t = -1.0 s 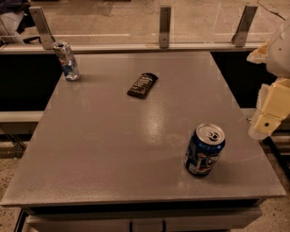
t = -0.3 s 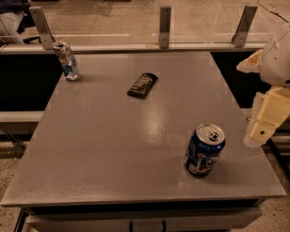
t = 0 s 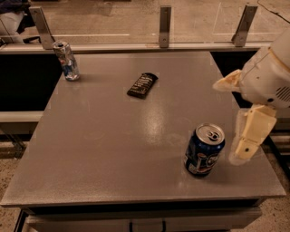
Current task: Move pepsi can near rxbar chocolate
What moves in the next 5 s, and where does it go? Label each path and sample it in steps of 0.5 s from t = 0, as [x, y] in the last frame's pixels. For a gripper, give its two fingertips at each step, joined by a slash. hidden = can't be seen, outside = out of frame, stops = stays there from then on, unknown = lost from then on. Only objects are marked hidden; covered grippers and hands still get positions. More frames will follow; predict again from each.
blue pepsi can: [204, 150] [204, 150] [204, 150] [204, 140] [205, 118] [206, 80] [201, 70] [192, 75] [184, 81] [181, 79] [177, 77]
robot gripper: [235, 162]/[213, 87] [219, 173]/[196, 107] [204, 157]/[194, 123] [203, 146]/[195, 116] [205, 122]/[198, 95] [203, 81]/[202, 57] [196, 70]/[198, 49] [186, 73]/[190, 56] [177, 77]/[182, 63] [173, 75]/[179, 61] [168, 73]/[173, 60]

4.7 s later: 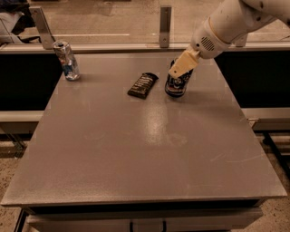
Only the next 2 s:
blue pepsi can: [179, 78] [176, 77] [174, 77] [173, 79] [171, 81]
robot gripper: [171, 74]/[176, 60] [167, 72]/[172, 60] [164, 73]/[170, 60] [163, 76]/[169, 61] [159, 81]/[167, 60]

